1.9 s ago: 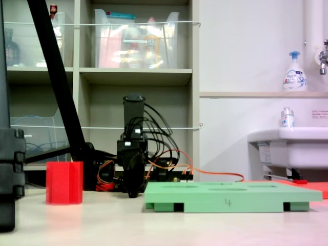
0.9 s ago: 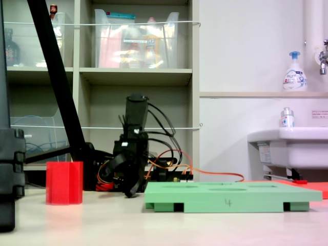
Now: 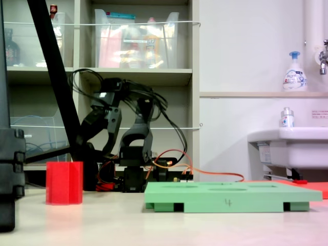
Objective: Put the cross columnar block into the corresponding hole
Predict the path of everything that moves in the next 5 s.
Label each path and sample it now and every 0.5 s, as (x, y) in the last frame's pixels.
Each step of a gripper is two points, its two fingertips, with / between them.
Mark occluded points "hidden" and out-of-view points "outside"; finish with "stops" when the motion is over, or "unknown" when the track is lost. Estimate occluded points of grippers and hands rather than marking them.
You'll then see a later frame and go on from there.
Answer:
red cross-shaped block: (65, 183) (65, 183) (65, 183) (65, 183) (65, 182) (71, 178) (95, 158) (163, 151) (205, 154) (213, 159) (215, 164)
black robot gripper: (77, 147)/(105, 156) (49, 136)/(93, 153) (37, 142)/(91, 161) (34, 157)/(89, 175) (37, 167)/(87, 180) (48, 169)/(92, 174) (77, 149)/(118, 157) (145, 143)/(185, 148) (186, 147)/(224, 149) (195, 151)/(232, 154) (197, 156)/(235, 160)

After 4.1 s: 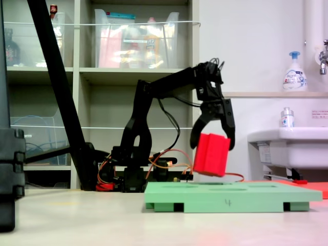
red cross-shaped block: (212, 155) (213, 160) (215, 165) (219, 167) (219, 170) (216, 178) stops
black robot gripper: (193, 148)/(231, 150) (195, 152)/(233, 155) (198, 157)/(235, 161) (202, 158)/(239, 162) (203, 162)/(240, 167) (188, 152)/(236, 170) (174, 115)/(198, 125) (160, 96)/(157, 94) (137, 172)/(139, 173) (135, 191)/(137, 192) (137, 196)/(139, 196)

